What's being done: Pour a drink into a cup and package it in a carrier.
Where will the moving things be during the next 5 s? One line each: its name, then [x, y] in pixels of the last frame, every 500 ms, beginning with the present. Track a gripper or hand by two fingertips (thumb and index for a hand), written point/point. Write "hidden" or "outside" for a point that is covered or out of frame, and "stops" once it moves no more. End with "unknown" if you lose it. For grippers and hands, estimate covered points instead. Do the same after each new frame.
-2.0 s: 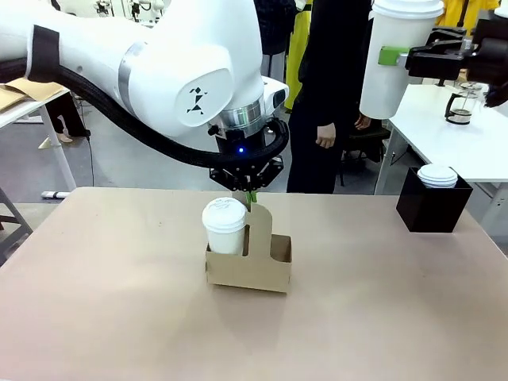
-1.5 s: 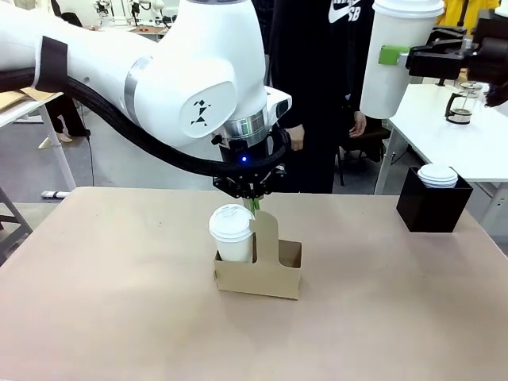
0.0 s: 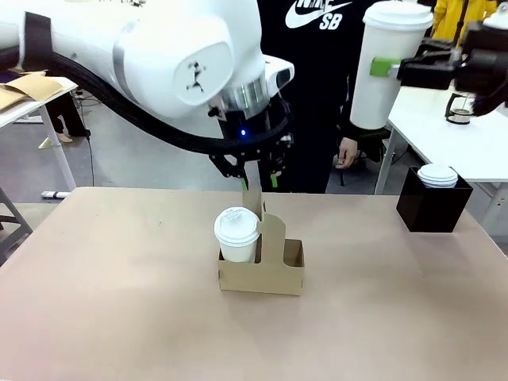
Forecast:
white lidded paper cup: [387, 64] [345, 129] [324, 168] [317, 177] [300, 198] [295, 212] [291, 227] [288, 241] [287, 248] stops
hand on the left: outside [259, 159]/[255, 164] [247, 171]/[245, 177] [218, 178]/[216, 184] [220, 187]/[215, 191] [224, 187]/[220, 191] [233, 187]/[229, 192] [244, 187]/[239, 192] stops
hand on the right: [340, 161]/[339, 167] outside outside outside outside outside [325, 184]/[328, 191] [333, 184]/[336, 190] [337, 185]/[340, 191] stops
robot's left gripper: [284, 182]/[242, 186] [247, 147]/[201, 149] [172, 155]/[137, 147] [171, 160]/[136, 153] [143, 172]/[114, 161] [136, 179]/[112, 164] stops
robot's right gripper: [376, 51]/[370, 63] [330, 120]/[331, 138] [312, 156]/[314, 176] [303, 164]/[307, 184] [284, 184]/[293, 206] [277, 198]/[288, 221] [276, 215]/[287, 237] [271, 236]/[283, 258] [271, 235]/[286, 263] [285, 225]/[298, 253] [328, 211]/[339, 236]

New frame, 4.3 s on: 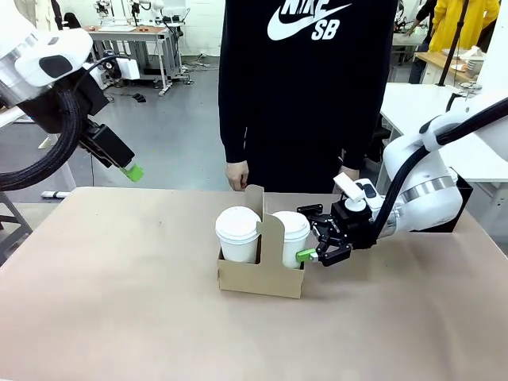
brown cardboard cup carrier: [261, 254] [261, 254] [261, 254] [261, 254] [261, 254] [261, 254] [261, 254] [285, 221] [326, 165] [371, 136] [419, 124]
white lidded paper cup: [239, 242] [239, 242] [239, 242] [239, 242] [239, 242] [239, 242] [239, 242] [269, 212] [319, 162] [366, 135] [411, 122]
white lidded paper cup: [288, 247] [289, 247] [290, 247] [290, 247] [290, 247] [290, 247] [290, 247] [307, 213] [335, 155] [377, 127] [429, 119]
hand on the left: [245, 185]/[240, 191] [246, 185]/[241, 191] [246, 185]/[241, 190] [248, 185]/[242, 191] [248, 185]/[243, 191] [265, 156]/[261, 166] [271, 183]/[263, 190] [296, 175]/[284, 181] [336, 119]/[327, 128] [384, 94]/[378, 103] [439, 89]/[435, 96]
robot's right gripper: [280, 228]/[294, 255] [302, 221]/[315, 248] [378, 197]/[385, 219] [434, 197]/[432, 216] stops

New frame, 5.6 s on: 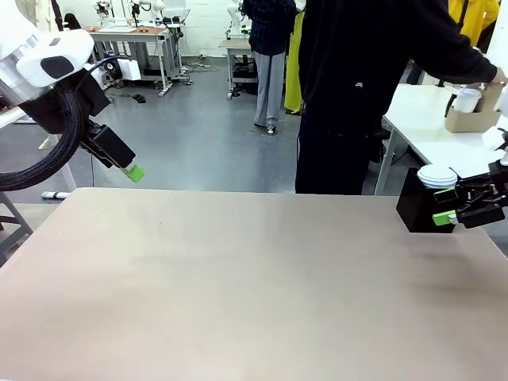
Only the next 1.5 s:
hand on the left: [505, 83]/[502, 88] [454, 111]/[450, 116] [404, 139]/[398, 145] [364, 161]/[356, 167]

